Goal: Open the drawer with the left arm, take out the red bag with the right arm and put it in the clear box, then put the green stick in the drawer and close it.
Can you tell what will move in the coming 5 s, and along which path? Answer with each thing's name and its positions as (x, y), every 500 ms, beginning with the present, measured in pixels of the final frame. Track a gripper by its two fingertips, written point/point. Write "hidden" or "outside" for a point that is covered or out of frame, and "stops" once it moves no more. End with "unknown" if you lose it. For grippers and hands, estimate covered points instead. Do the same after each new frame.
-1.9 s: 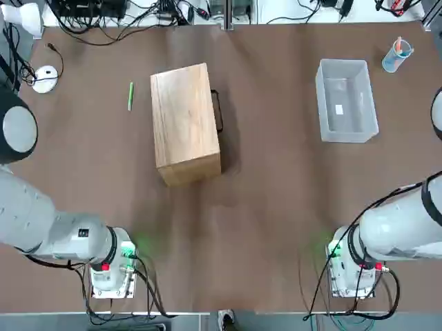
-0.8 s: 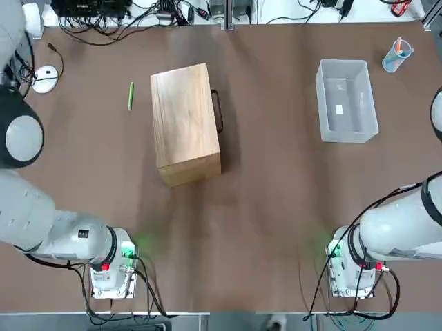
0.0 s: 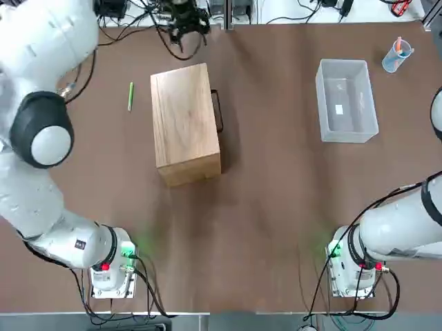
wooden drawer with black handle: (193, 118) (193, 118) (193, 118) (193, 118) (193, 118) (193, 118) (200, 117) (210, 116) (214, 115) (218, 114) (222, 114)
red bag: hidden hidden hidden hidden hidden hidden hidden (217, 112) (221, 111) (226, 111) (230, 111)
left gripper: (182, 51)/(205, 45) (215, 82)/(237, 77) (216, 96)/(237, 92) (218, 110)/(237, 108) (217, 114)/(232, 112) (219, 112)/(224, 112) (226, 112)/(229, 112) (235, 111)/(239, 110) (238, 108)/(247, 105) (241, 104)/(256, 101) (244, 101)/(264, 96)

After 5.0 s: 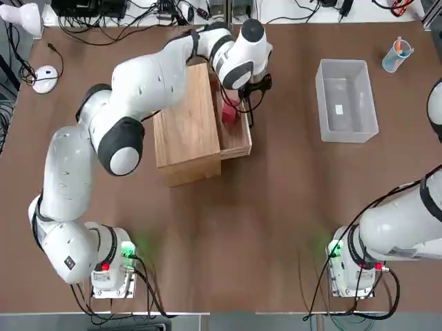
green stick: hidden hidden (131, 97) (131, 97) (131, 97) (131, 97) (131, 97) (131, 97) (131, 97) (129, 91) (121, 78)
left gripper: (244, 101)/(264, 96) (226, 92)/(247, 88) (199, 72)/(221, 69) (146, 60)/(169, 56) (115, 65)/(136, 61) (112, 83)/(132, 80) (117, 96)/(135, 93) (121, 97)/(137, 95) (126, 97)/(136, 96) (127, 90)/(131, 89) (119, 76)/(123, 75)
right gripper: outside outside outside outside (336, 27)/(311, 14) (295, 64)/(276, 48) (256, 97)/(246, 77) (239, 109)/(234, 89) (228, 118)/(227, 99) (226, 122)/(225, 104) (224, 128)/(225, 110)

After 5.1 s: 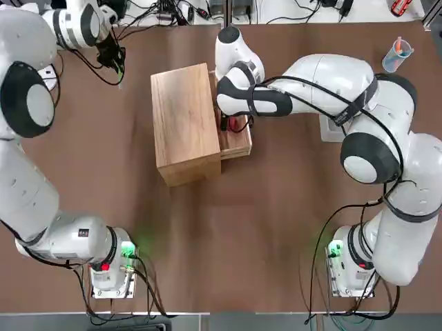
red bag: (231, 117) (231, 117) (233, 92) (265, 49) (308, 31) (343, 30) (348, 51) (349, 79) (349, 94) (349, 102) (349, 102)
green stick: (119, 74) (114, 64) (123, 54) (167, 59) (206, 81) (226, 105) (223, 116) (227, 115) (233, 114) stops
left gripper: (117, 72)/(122, 72) (112, 61)/(116, 61) (121, 52)/(125, 51) (164, 57)/(169, 56) (203, 78)/(208, 77) (222, 97)/(230, 96) (198, 76)/(217, 72) (172, 50)/(195, 46) outside outside outside
right gripper: (224, 130)/(225, 112) (224, 127)/(226, 112) (227, 100)/(228, 85) (265, 59)/(261, 42) (312, 39)/(301, 24) (351, 33)/(334, 26) (356, 51)/(339, 47) (355, 72)/(340, 69) (353, 66)/(335, 64) (337, 57)/(317, 53) (307, 62)/(292, 57)

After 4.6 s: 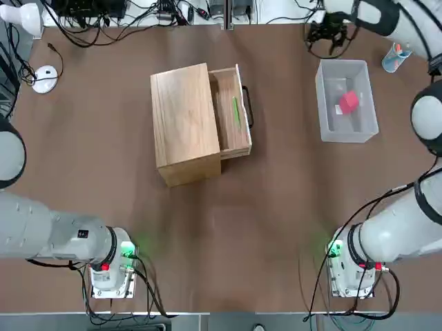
wooden drawer with black handle: (222, 114) (222, 114) (222, 114) (222, 114) (214, 115) (193, 118) stops
right gripper: (330, 54)/(309, 50) (301, 64)/(288, 59) (274, 76)/(268, 71) (253, 96)/(251, 91) (240, 105)/(238, 100) (224, 109)/(222, 104) (254, 88)/(251, 84) (306, 58)/(300, 53) outside outside outside

